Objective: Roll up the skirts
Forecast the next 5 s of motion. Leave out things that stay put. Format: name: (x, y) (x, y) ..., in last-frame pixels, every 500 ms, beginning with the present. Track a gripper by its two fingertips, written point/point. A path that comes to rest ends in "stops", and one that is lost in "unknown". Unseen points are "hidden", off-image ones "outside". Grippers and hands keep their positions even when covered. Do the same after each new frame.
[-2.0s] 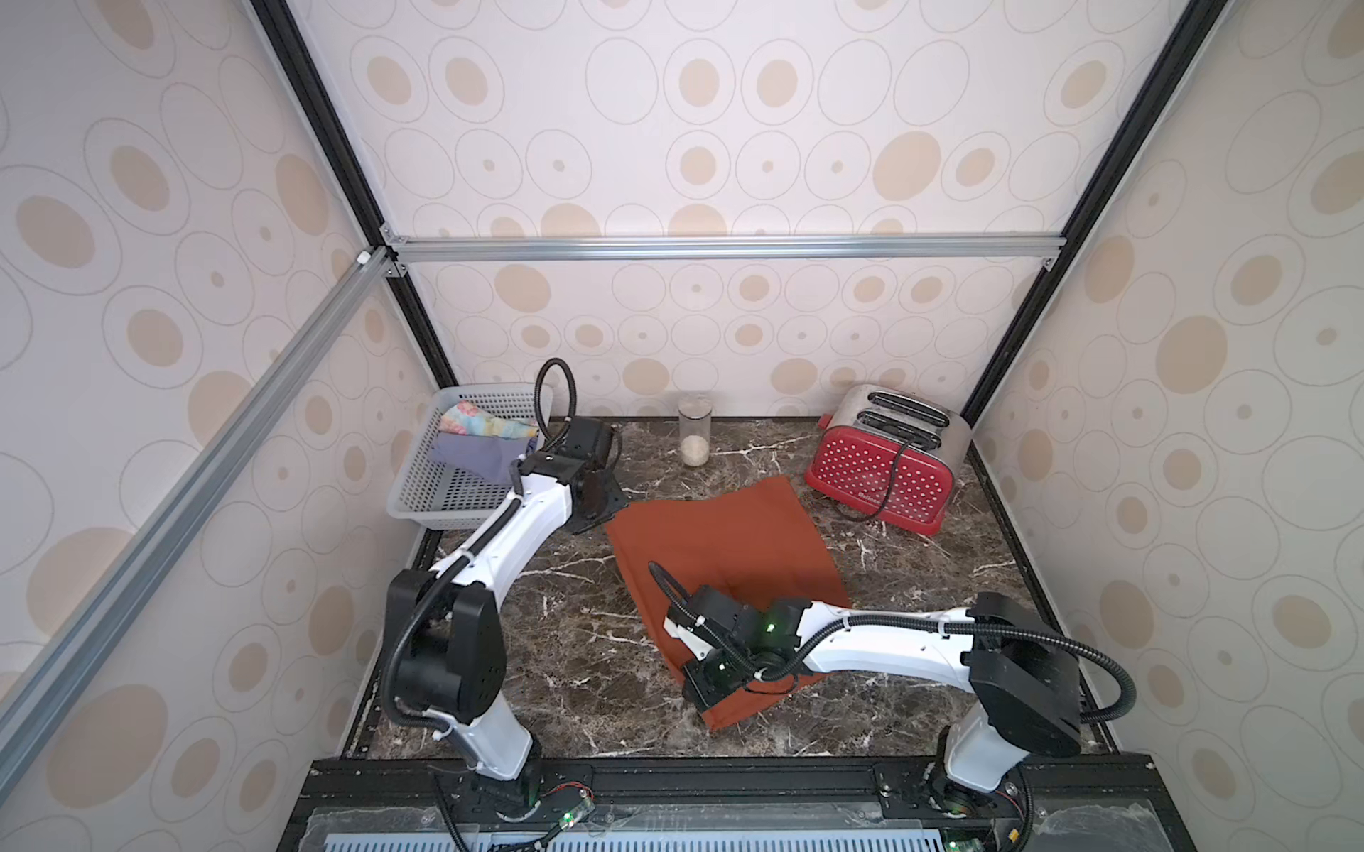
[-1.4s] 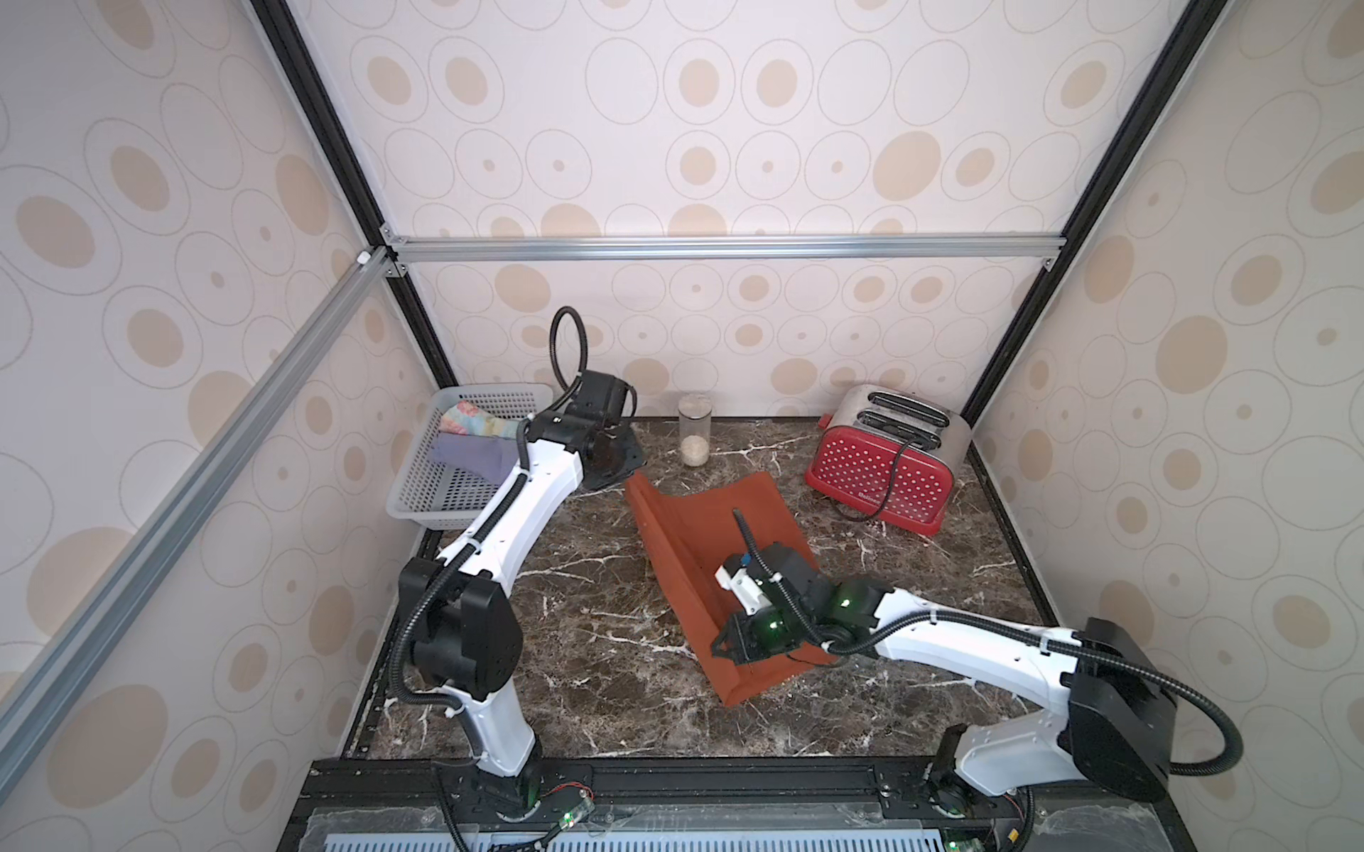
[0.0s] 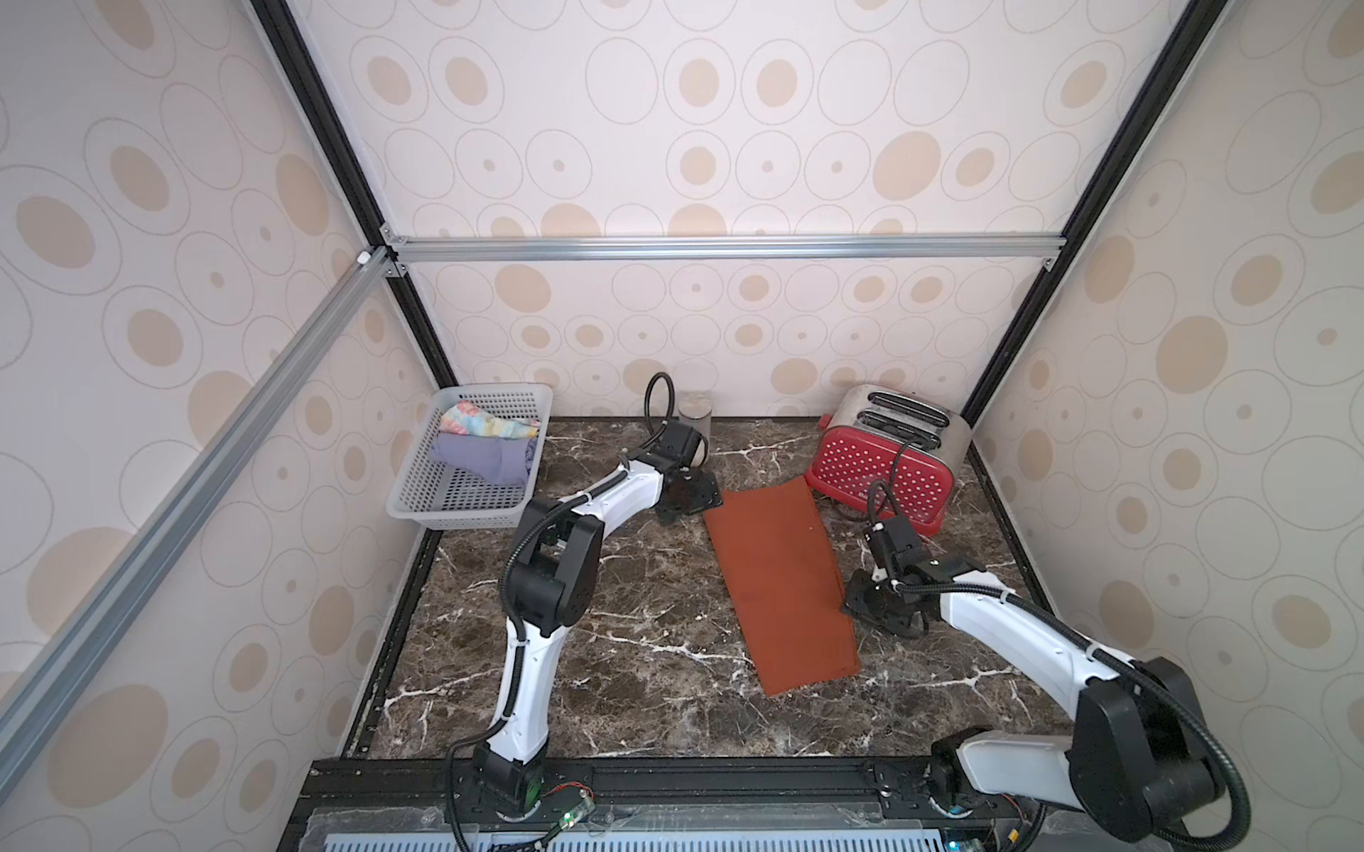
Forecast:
rust-orange skirt: (780, 581) (772, 580) (729, 571) (724, 564) (746, 574) (754, 579) (754, 579) (748, 576) (737, 572) stops
robot's left gripper: (683, 513)/(718, 499) (724, 508)/(725, 508) (673, 494)/(674, 494) (690, 477)/(695, 474) (656, 487)/(695, 467) (678, 635)/(713, 626) (715, 637)/(720, 635) (680, 615)/(681, 615) (675, 622)/(678, 621) (687, 610)/(694, 607) (642, 585)/(676, 567)
robot's right gripper: (841, 604)/(860, 615) (829, 618)/(844, 624) (751, 609)/(761, 616) (748, 609)/(756, 615) (795, 630)/(801, 635) (797, 626)/(807, 629) (789, 658)/(803, 659) (746, 660)/(752, 662) (732, 654)/(753, 640) (725, 677)/(744, 643) (730, 652)/(730, 651)

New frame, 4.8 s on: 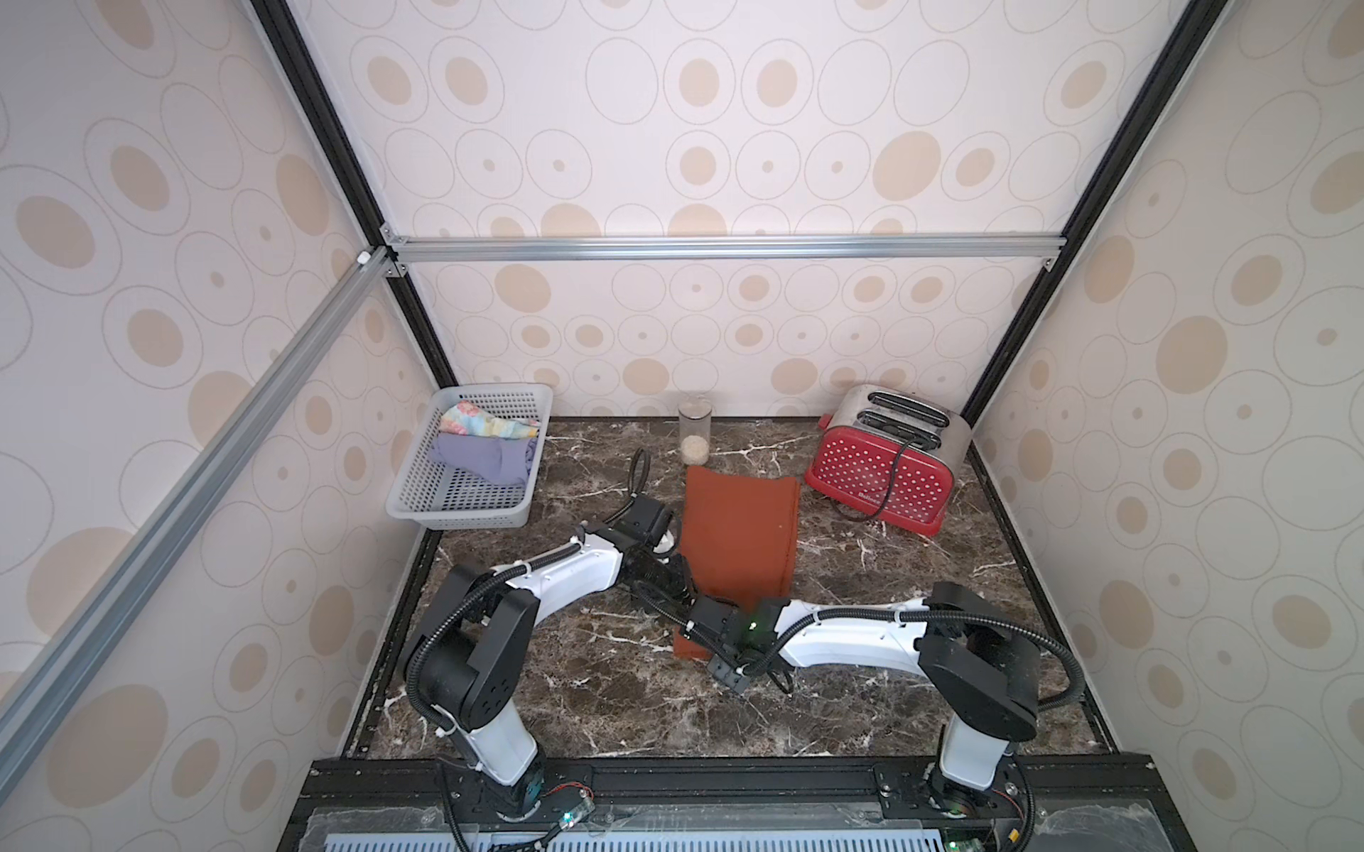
rust-orange skirt: (735, 567) (732, 567) (729, 567) (737, 564) (748, 558) (750, 554) (752, 552) (759, 547) (761, 539) (765, 528) (764, 527)
robot's left gripper: (678, 604)/(698, 596) (612, 583)/(653, 555) (629, 646)/(661, 606) (646, 613)/(650, 608) (661, 569)/(666, 565) (641, 573)/(671, 550) (680, 592)/(703, 577) (693, 565)/(694, 563) (698, 548)/(699, 546) (697, 538)/(698, 536) (690, 536)/(691, 534)
robot's right gripper: (729, 657)/(734, 650) (706, 654)/(707, 653) (679, 644)/(679, 644) (684, 644)/(684, 644) (710, 611)/(711, 611) (721, 616)/(721, 616) (720, 612)/(720, 613) (720, 604)/(720, 604) (727, 591)/(736, 593) (722, 581)/(725, 581) (716, 582)/(716, 582)

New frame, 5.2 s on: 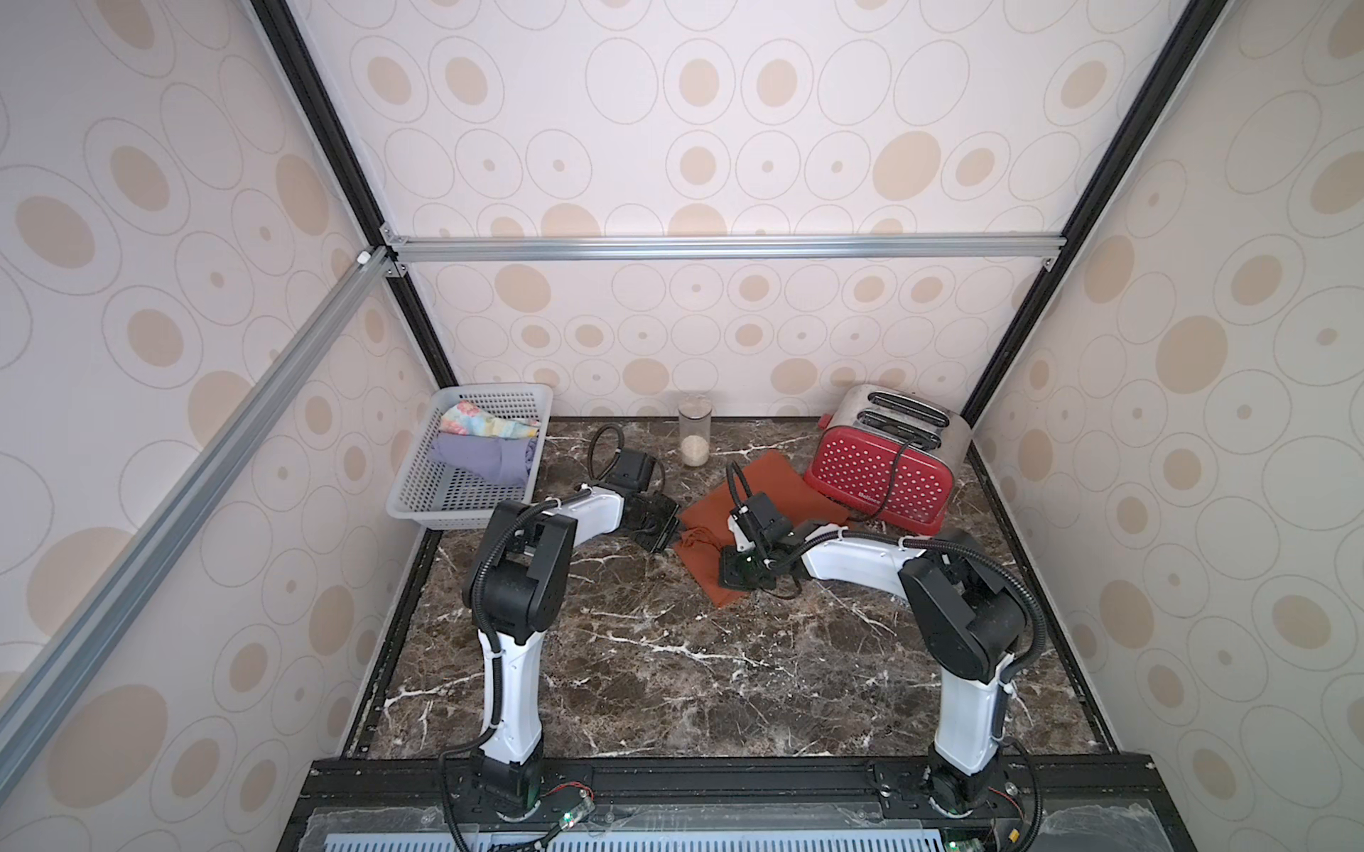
rust-orange skirt: (763, 526) (757, 524) (759, 524) (761, 521) (761, 518) (761, 518) (756, 518) (720, 558) (716, 574) stops
robot's left gripper: (683, 532)/(684, 530) (653, 525)/(665, 501) (683, 554)/(687, 550) (699, 521)/(702, 517) (701, 521)/(704, 518) (700, 521)/(705, 517) (691, 519)/(705, 504) (618, 533)/(655, 500) (618, 585)/(663, 562) (615, 608)/(657, 593) (648, 601)/(658, 598)
robot's right gripper: (719, 578)/(719, 578) (715, 577)/(715, 577) (714, 576)/(714, 576) (717, 573)/(717, 573) (706, 573)/(735, 566) (694, 584)/(726, 558) (712, 568)/(713, 567) (669, 614)/(670, 613) (677, 631)/(678, 631) (683, 632)/(683, 632) (709, 627)/(709, 627)

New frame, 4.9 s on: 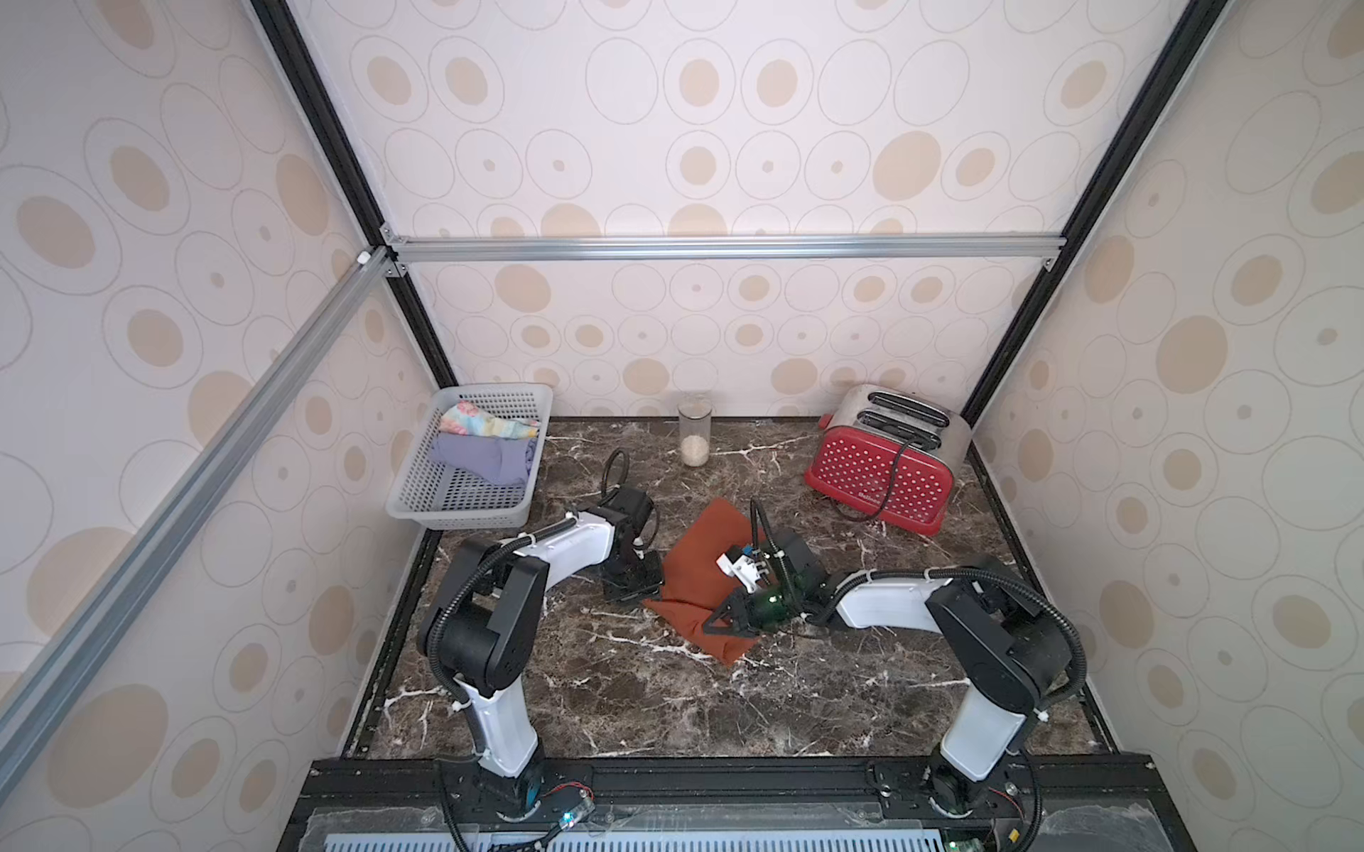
rust-orange skirt: (723, 577) (727, 573) (733, 571) (737, 569) (741, 567) (745, 563) (749, 559) (749, 556) (749, 557) (751, 564) (752, 571)
robot's left gripper: (645, 603)/(657, 599) (657, 589)/(668, 585) (619, 555)/(657, 538) (682, 578)/(696, 573) (697, 566)/(709, 561) (700, 561)/(711, 557) (705, 560)/(717, 557) (705, 560)/(718, 557) (696, 552)/(726, 544) (641, 552)/(685, 531) (671, 561)/(708, 539)
robot's right gripper: (705, 628)/(706, 628) (723, 614)/(724, 614) (732, 616)/(732, 616) (731, 616)/(732, 616) (731, 614)/(732, 615) (747, 594)/(760, 599) (738, 629)/(763, 606) (723, 633)/(746, 598) (745, 604)/(748, 602) (741, 609)/(744, 608) (734, 615)/(735, 616)

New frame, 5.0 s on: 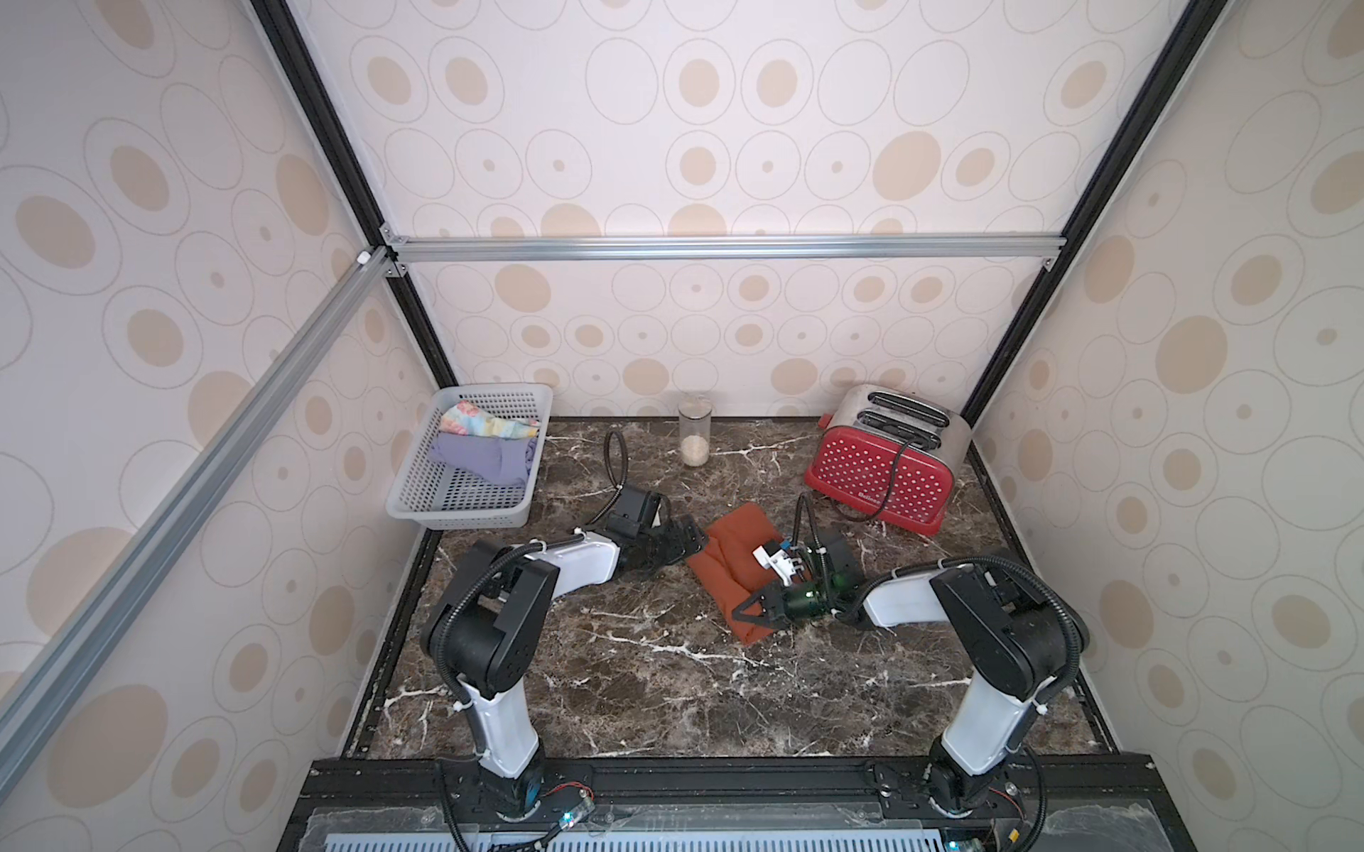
rust-orange skirt: (752, 571) (752, 577) (742, 587) (725, 600) (719, 606) stops
robot's left gripper: (671, 561)/(708, 539) (699, 546)/(715, 540) (659, 596)/(664, 594) (643, 607)/(667, 599) (657, 571)/(690, 570) (683, 586)/(705, 586) stops
robot's right gripper: (734, 615)/(735, 616) (739, 621)/(740, 622) (735, 630)/(736, 631) (737, 643)/(739, 644) (744, 642)/(746, 644) (744, 642)/(747, 643) (752, 634)/(754, 635) (783, 603)/(808, 602) (772, 610)/(794, 598) (773, 612)/(773, 612) (768, 634)/(776, 634)

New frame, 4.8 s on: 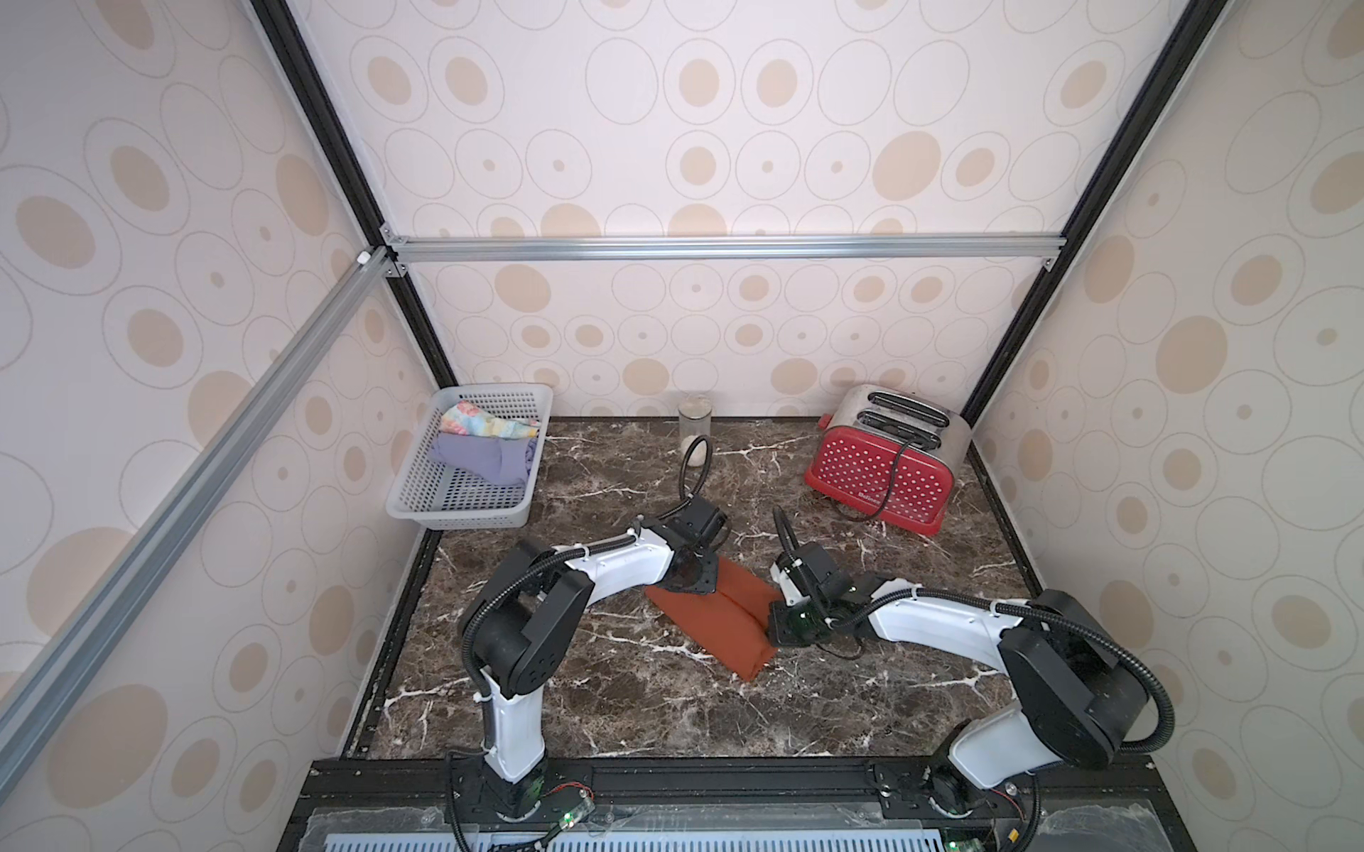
rust-orange skirt: (718, 611) (718, 610) (718, 607) (717, 603) (733, 598) (746, 602) (750, 608) (750, 609) (750, 609) (749, 609) (742, 600)
robot's left gripper: (689, 580)/(702, 581) (690, 580)/(702, 580) (693, 581)/(705, 581) (686, 574)/(711, 570) (653, 552)/(692, 544) (704, 577)/(731, 576) (709, 574)/(734, 573) (710, 573)/(735, 571) (710, 573)/(735, 571) (709, 573)/(737, 571) (684, 563)/(731, 553)
robot's right gripper: (766, 634)/(766, 634) (759, 618)/(791, 603) (722, 672)/(752, 624) (736, 632)/(745, 627) (746, 621)/(749, 622) (742, 620)/(745, 622) (742, 613)/(751, 619) (780, 600)/(803, 606) (754, 586)/(774, 585) (763, 602)/(769, 602) (765, 599)/(769, 599)

